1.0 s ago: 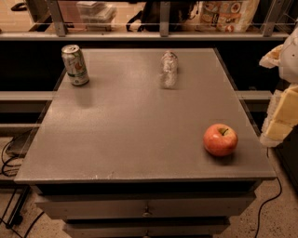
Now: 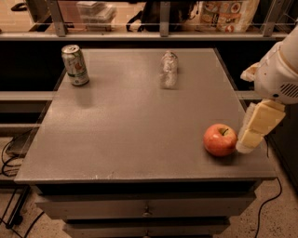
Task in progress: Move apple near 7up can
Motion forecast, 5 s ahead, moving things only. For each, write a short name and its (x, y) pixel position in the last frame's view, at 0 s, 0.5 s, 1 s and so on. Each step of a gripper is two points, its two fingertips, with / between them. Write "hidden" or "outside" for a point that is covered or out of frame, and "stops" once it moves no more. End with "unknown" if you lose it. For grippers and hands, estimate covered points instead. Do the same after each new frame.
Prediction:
red apple: (220, 140) (220, 140) (220, 140) (220, 138) (221, 132) (217, 110) (210, 84) (195, 65) (167, 65) (139, 63) (120, 64)
robot gripper with yellow fingers: (244, 148)/(244, 76) (233, 151)/(233, 94) (222, 155)/(222, 112) (215, 155)/(215, 123) (216, 147)/(215, 117) (212, 127)/(210, 94) (205, 101)/(202, 67) (191, 83)/(188, 48) (162, 82)/(161, 48) (135, 78)/(135, 48) (115, 78)/(116, 49)

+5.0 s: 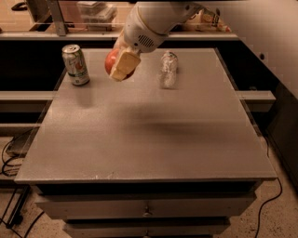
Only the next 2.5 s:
red apple: (120, 64) (116, 70) (111, 75) (106, 79) (101, 79) (98, 79)
robot gripper with yellow fingers: (115, 78)/(116, 49) (111, 82)/(113, 55) (106, 86)/(109, 61) (101, 89)/(105, 66) (95, 89)/(100, 66) (92, 88)/(97, 66)

